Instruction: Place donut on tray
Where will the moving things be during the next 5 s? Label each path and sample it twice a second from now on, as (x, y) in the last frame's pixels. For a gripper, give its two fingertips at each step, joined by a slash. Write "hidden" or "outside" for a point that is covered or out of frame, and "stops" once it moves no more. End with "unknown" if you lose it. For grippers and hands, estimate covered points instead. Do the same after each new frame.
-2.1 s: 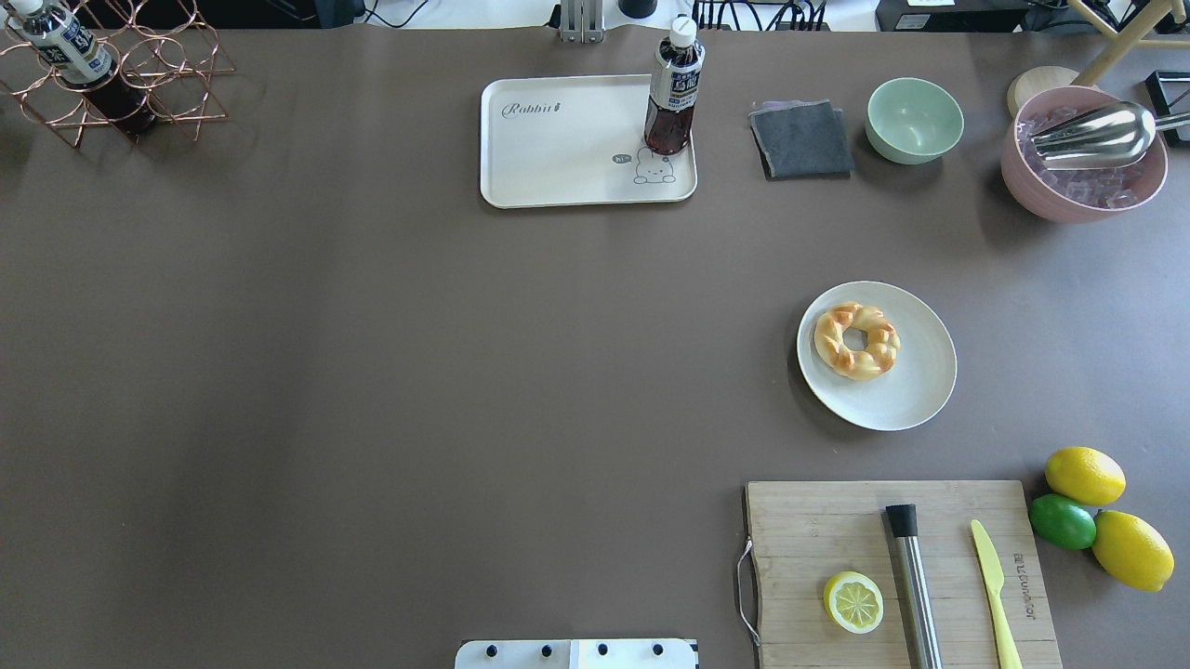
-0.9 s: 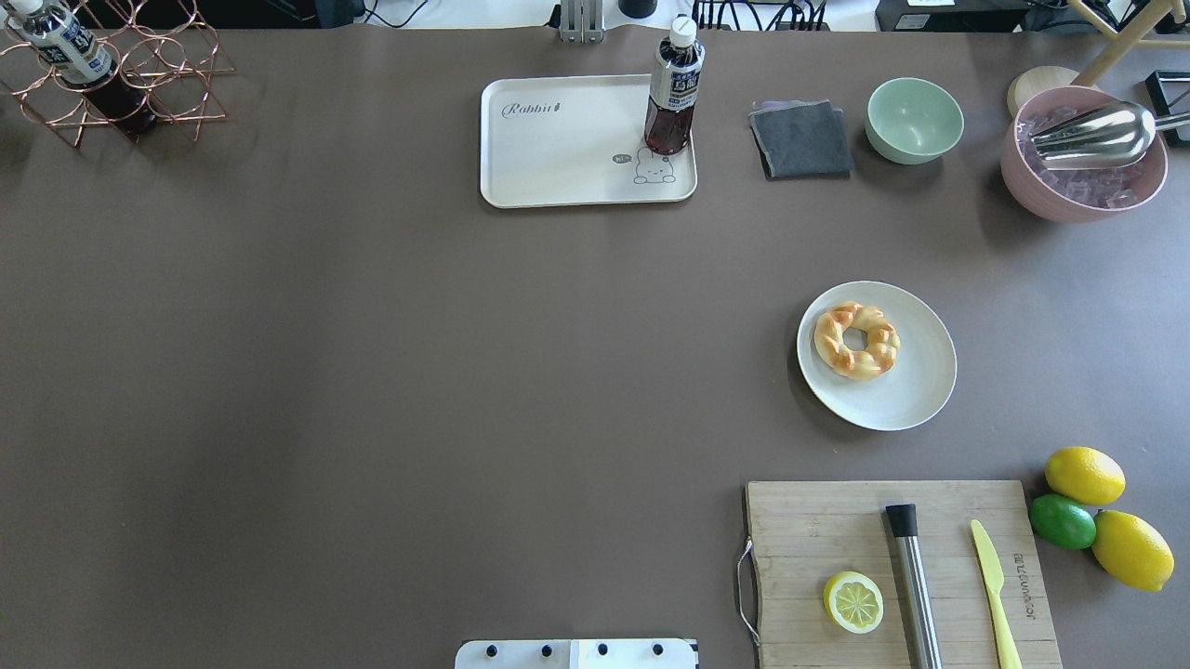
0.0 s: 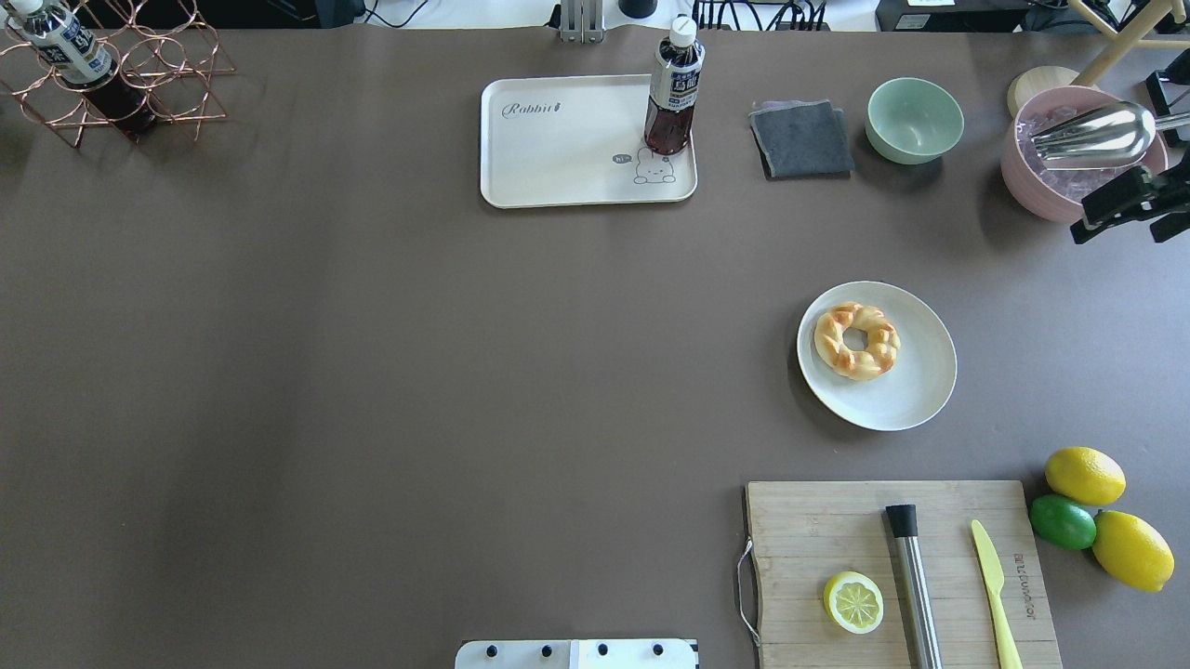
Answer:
white round plate: (876, 355) (876, 355) (876, 355) (876, 355) (875, 356) (870, 361) (856, 343) (839, 303) (703, 269) (532, 264) (461, 283)
golden twisted donut: (855, 340) (855, 340) (855, 340) (855, 340) (855, 341) (847, 347) (831, 331) (813, 292) (681, 256) (515, 248) (446, 264)
robot's right gripper: (1095, 229)/(1171, 226) (981, 293)/(1047, 292) (944, 333)/(1004, 328) (925, 351)/(984, 348) (918, 358)/(967, 358) (931, 364)/(938, 364) (920, 349)/(924, 349) (903, 291)/(907, 292) (769, 247)/(773, 248) (623, 277)/(627, 278) (539, 304)/(544, 305)

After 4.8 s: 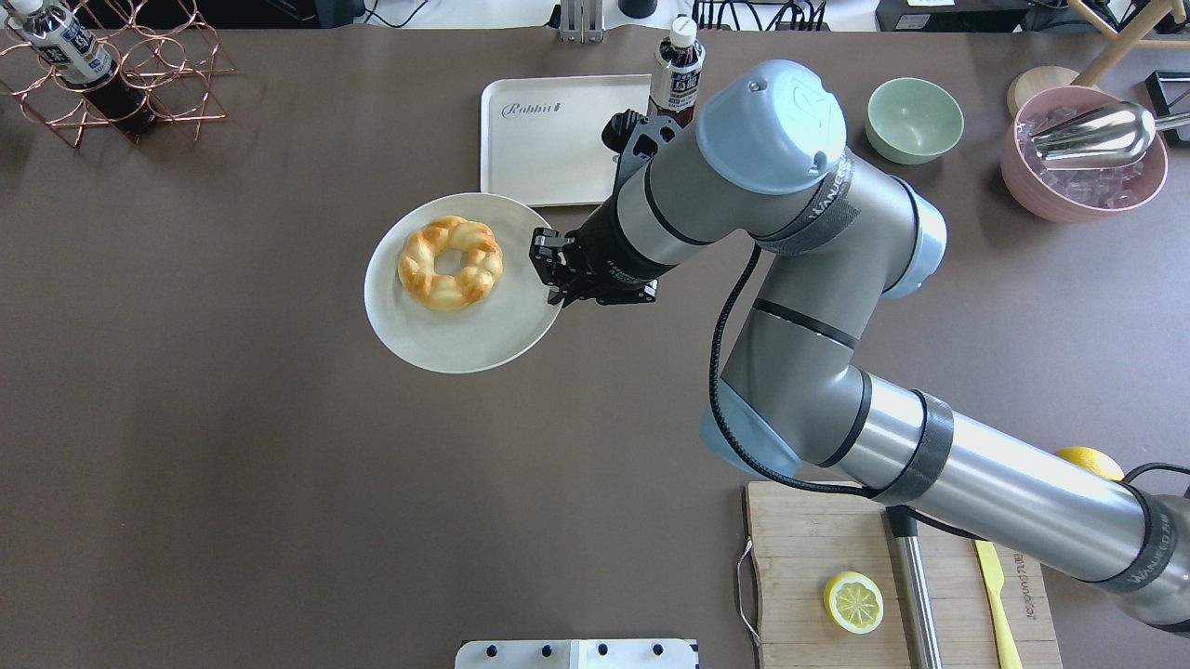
white round plate: (465, 282) (456, 284) (456, 278) (459, 267) (463, 257) (462, 253) (461, 251) (462, 249) (467, 249) (478, 253) (417, 247)
golden twisted donut: (450, 264) (442, 265) (441, 259) (444, 248) (448, 237) (448, 234) (448, 232) (449, 230) (454, 229) (461, 234) (404, 228)
robot's left gripper: outside outside/(19, 188) (144, 216)/(196, 196) (277, 246)/(330, 222) (332, 264)/(368, 250) (351, 266)/(377, 256) (368, 268)/(374, 266) (370, 268)/(373, 268) (379, 263)/(381, 263) (382, 270)/(384, 269) (358, 272)/(360, 270)
robot's right gripper: (560, 297)/(564, 299) (536, 304)/(541, 305) (538, 297)/(542, 299) (541, 287)/(546, 288) (547, 275)/(551, 277) (547, 273)/(551, 275) (545, 273)/(549, 275) (546, 271)/(550, 273) (534, 254)/(571, 268) (530, 213)/(608, 247) (568, 182)/(644, 221)

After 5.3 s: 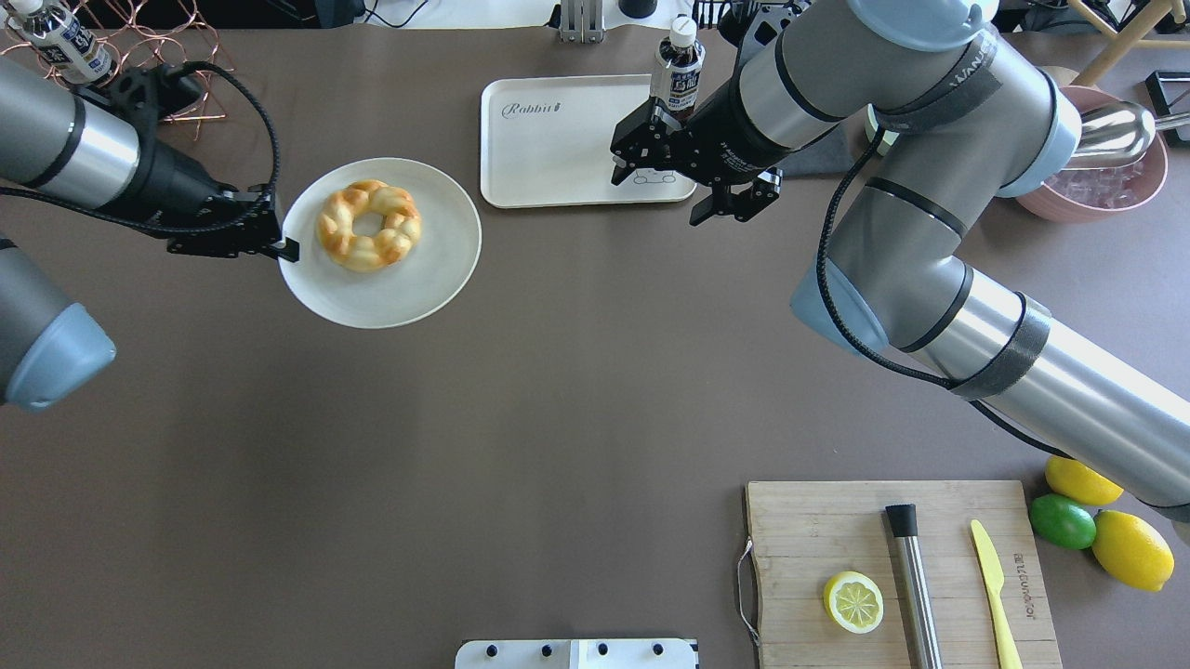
white round plate: (379, 243) (270, 250) (218, 252) (266, 227) (328, 199) (399, 171) (481, 146) (537, 124) (545, 116) (553, 119) (562, 127)
golden twisted donut: (370, 225) (265, 231) (214, 236) (260, 213) (320, 186) (388, 161) (466, 137) (520, 118) (529, 113) (537, 118) (545, 128)
robot's left gripper: (286, 261)/(288, 260) (142, 267)/(144, 266) (117, 270)/(119, 269) (147, 245)/(150, 244) (266, 210)/(269, 209) (385, 187)/(388, 185) (440, 170)/(442, 169) (479, 163)/(481, 161) (486, 156)/(488, 154) (503, 169)/(505, 167) (510, 184)/(516, 176)
robot's right gripper: (604, 180)/(678, 217) (672, 167)/(742, 200) (847, 153)/(912, 173) (1030, 199)/(1089, 205) (1156, 244)/outside outside outside outside outside stops

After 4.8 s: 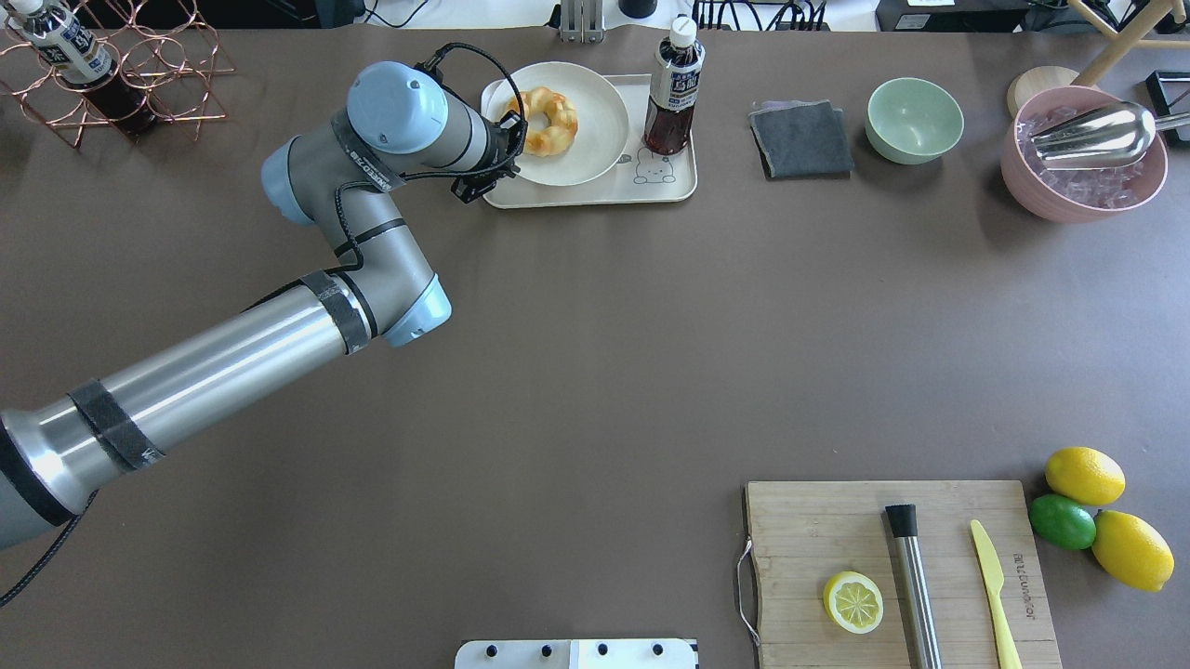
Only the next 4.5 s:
robot's left gripper: (510, 177)/(511, 175) (500, 191)/(525, 163) (485, 172)/(527, 122) (409, 177)/(456, 127) (232, 185)/(300, 148) (11, 197)/(96, 187) outside outside outside outside

